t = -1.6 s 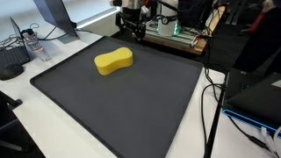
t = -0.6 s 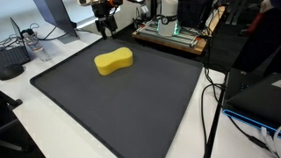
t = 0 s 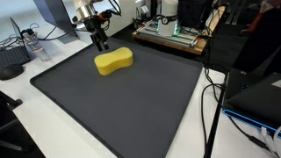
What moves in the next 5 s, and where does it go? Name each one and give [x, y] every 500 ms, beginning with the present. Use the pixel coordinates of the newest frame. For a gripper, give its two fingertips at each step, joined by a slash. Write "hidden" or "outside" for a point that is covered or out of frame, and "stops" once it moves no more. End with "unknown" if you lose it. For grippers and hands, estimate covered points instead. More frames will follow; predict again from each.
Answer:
gripper: [102, 51]/[108, 49] [99, 57]/[104, 57] [100, 62]/[104, 62] [102, 63]/[104, 62] [103, 62]/[104, 62] [104, 62]/[105, 62] [105, 62]/[105, 62] [105, 62]/[105, 62] [104, 62]/[105, 61] [100, 60]/[104, 58] [94, 53]/[98, 53]

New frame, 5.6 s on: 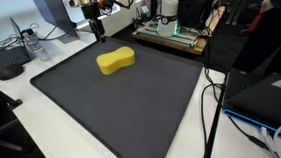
gripper: [99, 40]/[104, 43] [104, 40]/[109, 45] [103, 44]/[104, 53] [109, 48]/[110, 59] [113, 48]/[114, 61] [109, 43]/[109, 57] [97, 43]/[97, 56] [84, 47]/[85, 57] [70, 49]/[75, 56] [70, 56]/[77, 58] [75, 58]/[84, 56]

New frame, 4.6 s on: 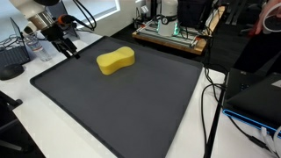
gripper: [71, 57]/[79, 58] [77, 57]/[85, 55] [81, 57]/[89, 53] [88, 56]/[94, 53] [94, 49]/[100, 46] [105, 42]/[110, 39] [113, 38]/[116, 36] [118, 34]/[123, 32] [115, 28]/[122, 28] [119, 19]/[131, 20] [126, 16]/[140, 17]

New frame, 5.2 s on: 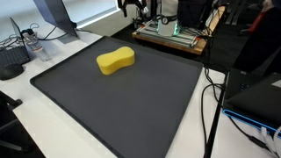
gripper: [126, 16]/[140, 17] [131, 13]/[148, 14] [140, 13]/[159, 14] [137, 19]/[156, 24] [126, 27]/[142, 37] [113, 33]/[125, 45] [96, 42]/[107, 53] [99, 52]/[110, 61] [110, 49]/[120, 57] [115, 49]/[123, 57] [115, 49]/[123, 57]

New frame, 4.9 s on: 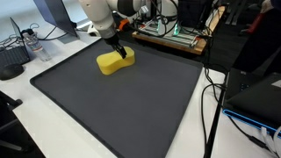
gripper: [115, 49]/[123, 57] [112, 53]/[119, 62] [108, 55]/[113, 64] [106, 49]/[113, 59] [107, 50]/[116, 59] [110, 53]/[119, 62] [111, 56]/[119, 65] [112, 59]/[116, 64] [113, 61]/[114, 62] stops

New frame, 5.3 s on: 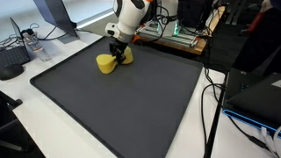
gripper: [113, 61]/[114, 62] [113, 61]/[114, 62] [111, 58]/[116, 64] [109, 54]/[118, 64] [108, 50]/[117, 60] [105, 45]/[115, 54] [106, 41]/[116, 47] [101, 37]/[109, 41] [98, 41]/[103, 45] [97, 43]/[99, 47] [95, 42]/[95, 46]

